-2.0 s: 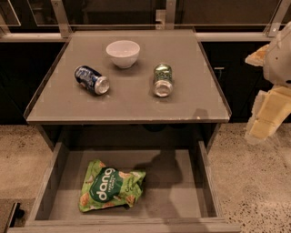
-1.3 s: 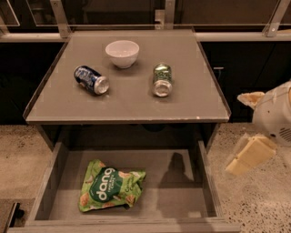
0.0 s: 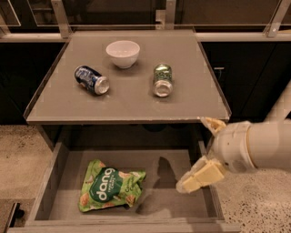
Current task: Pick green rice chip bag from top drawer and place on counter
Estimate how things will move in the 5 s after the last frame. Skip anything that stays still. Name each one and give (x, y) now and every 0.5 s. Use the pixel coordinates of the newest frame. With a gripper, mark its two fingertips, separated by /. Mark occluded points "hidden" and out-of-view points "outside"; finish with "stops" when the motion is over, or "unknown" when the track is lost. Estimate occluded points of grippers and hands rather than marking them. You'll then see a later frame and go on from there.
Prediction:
robot gripper: (179, 189)/(201, 119) (169, 207)/(191, 141) (161, 208)/(183, 147) (154, 200)/(176, 144) (148, 195)/(170, 143) (146, 190)/(169, 143) (147, 187)/(170, 143) (150, 193)/(175, 146) (149, 196)/(174, 147) (146, 199)/(170, 148) (142, 202)/(166, 148)

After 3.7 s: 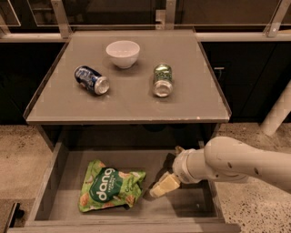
green rice chip bag: (110, 187) (110, 187) (110, 187) (110, 187) (110, 187) (110, 186) (109, 184) (109, 182) (109, 181) (109, 177) (108, 163)
robot gripper: (151, 194)/(177, 147) (148, 197)/(173, 148) (145, 200)/(169, 148) (138, 203)/(161, 149) (126, 207)/(145, 152) (117, 206)/(131, 158) (113, 200)/(123, 165) (113, 194)/(122, 168) (114, 192)/(122, 170) (115, 189)/(122, 166) (116, 177)/(123, 152)

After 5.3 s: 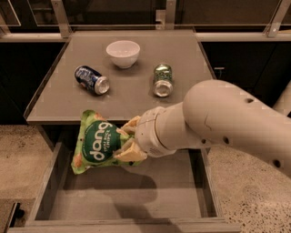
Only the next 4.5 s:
green rice chip bag: (105, 144) (104, 136) (102, 116) (103, 94) (116, 85) (127, 78) (134, 78) (139, 78) (142, 82) (146, 87)
robot gripper: (114, 156)/(120, 130) (112, 147)/(119, 121) (108, 124)/(114, 99) (108, 100)/(112, 75) (120, 91)/(125, 67) (132, 86)/(138, 63) (139, 86)/(146, 64) (143, 87)/(151, 66) stops

